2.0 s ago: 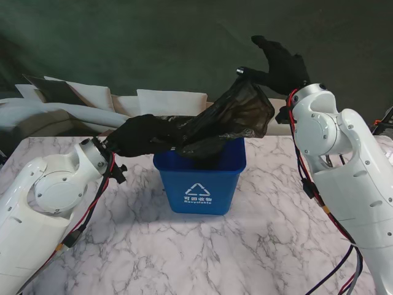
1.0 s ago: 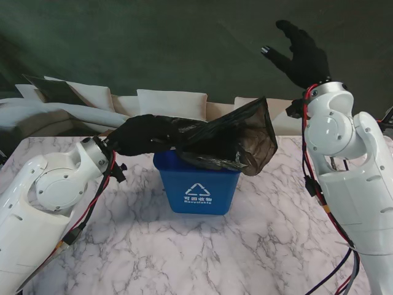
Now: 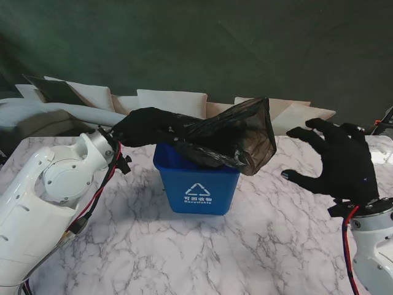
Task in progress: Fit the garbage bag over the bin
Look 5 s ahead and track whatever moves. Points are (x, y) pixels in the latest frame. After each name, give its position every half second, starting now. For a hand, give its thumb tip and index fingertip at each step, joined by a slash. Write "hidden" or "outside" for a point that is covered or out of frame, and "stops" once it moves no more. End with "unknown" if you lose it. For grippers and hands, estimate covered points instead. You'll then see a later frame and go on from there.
black garbage bag: (222, 137) (221, 136) (218, 136) (210, 132) (205, 135) (202, 142) (198, 149) (195, 155) (194, 160) (196, 162) (197, 164)
left hand: (176, 139)/(185, 129) (179, 136)/(187, 127) (178, 138)/(187, 128) (166, 145)/(179, 114) (159, 150)/(172, 116) (154, 152)/(164, 129) (149, 155)/(156, 141) (144, 162)/(151, 151) (145, 173)/(152, 162) (147, 179)/(153, 169) (148, 180)/(154, 169)
right hand: (282, 175)/(287, 133) (246, 195)/(246, 149) (244, 163)/(244, 151) (246, 158)/(242, 143) (247, 161)/(243, 144) (247, 167)/(245, 150) (247, 174)/(247, 157) (248, 182)/(247, 163) (247, 197)/(247, 165) (246, 202)/(248, 163) (248, 205)/(250, 162)

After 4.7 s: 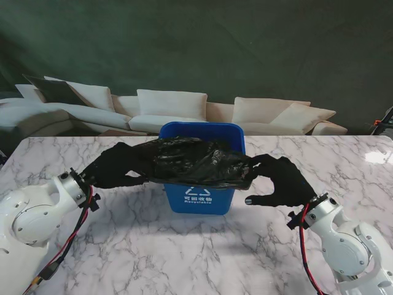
black garbage bag: (196, 163) (198, 165) (198, 165) (199, 164) (202, 164) (202, 165) (201, 166) (200, 166) (197, 161) (195, 156) (193, 152)
left hand: (148, 181)/(154, 170) (148, 179)/(154, 169) (148, 178)/(154, 168) (148, 178)/(154, 168) (148, 178)/(154, 168) (149, 178)/(154, 168) (149, 177)/(155, 168) (149, 178)/(154, 167) (148, 181)/(153, 155) (146, 185)/(151, 142) (144, 189)/(147, 133)
right hand: (246, 201)/(249, 163) (249, 208)/(251, 162) (248, 205)/(251, 162) (253, 198)/(256, 159) (261, 185)/(266, 150) (259, 172)/(255, 141) (219, 177)/(211, 132) (204, 179)/(205, 136) (204, 162)/(205, 131) (204, 145)/(205, 126) (205, 130)/(206, 120)

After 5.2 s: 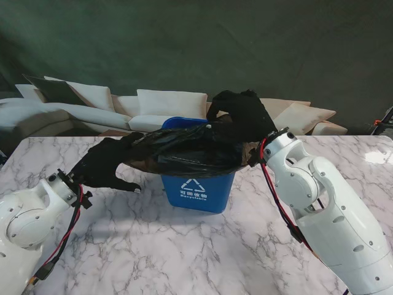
black garbage bag: (194, 151) (193, 150) (195, 147) (198, 145) (200, 144) (202, 143) (208, 144) (211, 147) (210, 150) (210, 153) (210, 155)
blue recycling bin: (198, 165) (198, 165) (198, 165) (198, 165) (198, 165) (198, 165) (198, 166) (197, 168) (197, 170) stops
left hand: (140, 191)/(143, 135) (136, 192)/(131, 130) (136, 187)/(131, 133) (150, 185)/(145, 136) (164, 183)/(158, 140) (173, 181)/(169, 143) (175, 178)/(178, 153) (175, 176)/(182, 161) (174, 178)/(181, 163) (173, 179)/(180, 165) (173, 180)/(179, 166)
right hand: (207, 126)/(208, 117) (211, 118)/(212, 109) (216, 107)/(217, 100) (217, 105)/(219, 98) (219, 102)/(221, 96) (220, 101)/(222, 95) (220, 102)/(222, 96) (223, 105)/(224, 98) (229, 109)/(231, 102) (232, 117)/(239, 106) (235, 120)/(245, 103)

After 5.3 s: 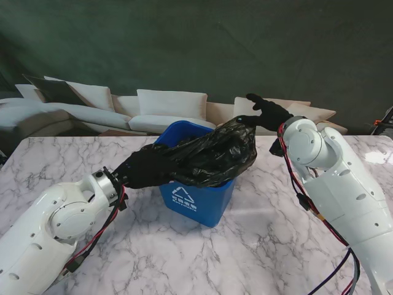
black garbage bag: (211, 155) (211, 155) (210, 153) (209, 152) (208, 152) (206, 151) (209, 151) (212, 151) (214, 152) (216, 155) (220, 155)
right hand: (237, 119)/(247, 96) (239, 124)/(246, 103) (242, 114)/(249, 94) (243, 130)/(247, 107) (242, 158)/(242, 129) (241, 186)/(237, 152) (236, 180)/(233, 154) (230, 173)/(228, 157) (235, 179)/(235, 162) (234, 190)/(233, 171) (235, 197)/(236, 164)

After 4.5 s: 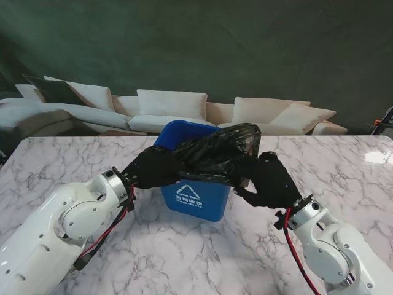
black garbage bag: (216, 155) (220, 155) (220, 156) (219, 157) (218, 162) (218, 167) (221, 165) (222, 161) stops
right hand: (234, 190)/(233, 171) (235, 197)/(236, 164) (237, 192)/(240, 165) (239, 183)/(243, 169) (240, 193)/(240, 180) (241, 207)/(238, 189) (249, 208)/(253, 171) (255, 197)/(263, 163) (246, 186)/(252, 155) (237, 176)/(241, 146) (225, 174)/(228, 147)

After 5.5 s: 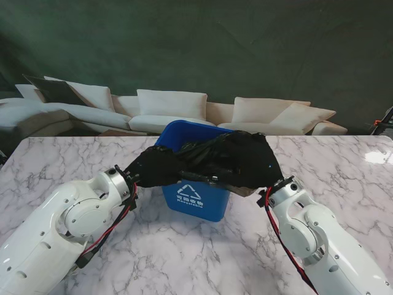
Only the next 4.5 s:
black garbage bag: (218, 163) (216, 165) (214, 163) (208, 159) (202, 156) (201, 159) (199, 162) stops
blue recycling bin: (198, 170) (198, 170) (198, 170) (202, 166) (207, 164) (208, 168) stops
left hand: (181, 181)/(187, 167) (181, 181)/(187, 167) (181, 181)/(187, 167) (182, 186)/(187, 152) (179, 191)/(182, 138) (172, 191)/(176, 141) (163, 188)/(172, 144) (163, 188)/(169, 136) (163, 187)/(167, 130) (164, 183)/(164, 126)
right hand: (211, 179)/(214, 154) (212, 191)/(210, 166) (216, 194)/(209, 169) (221, 188)/(214, 166) (227, 187)/(222, 164) (229, 189)/(225, 166) stops

